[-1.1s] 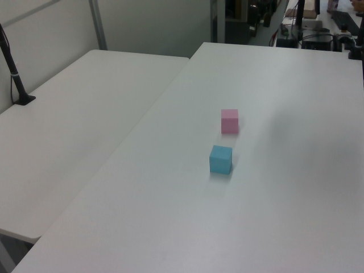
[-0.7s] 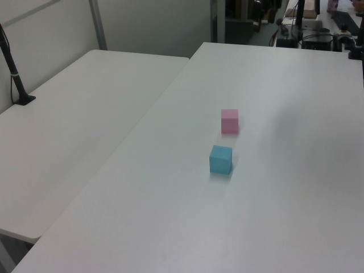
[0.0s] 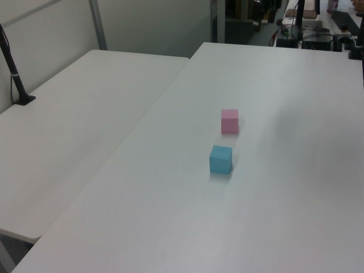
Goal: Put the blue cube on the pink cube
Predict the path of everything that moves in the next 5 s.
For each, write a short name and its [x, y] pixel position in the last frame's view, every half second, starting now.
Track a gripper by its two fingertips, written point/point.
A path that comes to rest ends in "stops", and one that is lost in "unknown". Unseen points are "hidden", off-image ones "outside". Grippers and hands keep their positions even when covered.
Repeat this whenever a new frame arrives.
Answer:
blue cube: [221, 160] [221, 160] [221, 160] [221, 160] [221, 160] [221, 160] [221, 160] [221, 160] [220, 153] [230, 105] [238, 89]
gripper: [271, 23]/[257, 31] [270, 23]/[257, 32] [265, 29]/[253, 37] [261, 43]/[250, 52] [248, 91]/[242, 105] [235, 127]/[226, 143] [226, 138]/[218, 155] [225, 152]/[218, 170] [223, 153]/[218, 164] [233, 100]/[229, 110] [241, 89]/[238, 98]

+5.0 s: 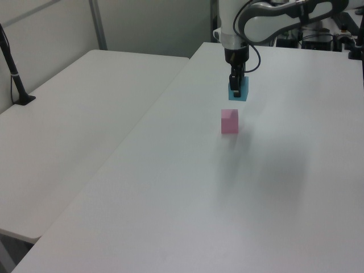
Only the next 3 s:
blue cube: [238, 89] [236, 99] [233, 105] [228, 107] [225, 107] stops
gripper: [241, 88]/[238, 97] [239, 99]/[236, 108] [236, 105]/[233, 114] [228, 105]/[225, 114] [228, 105]/[225, 116] [230, 105]/[227, 117] [242, 78]/[237, 90]

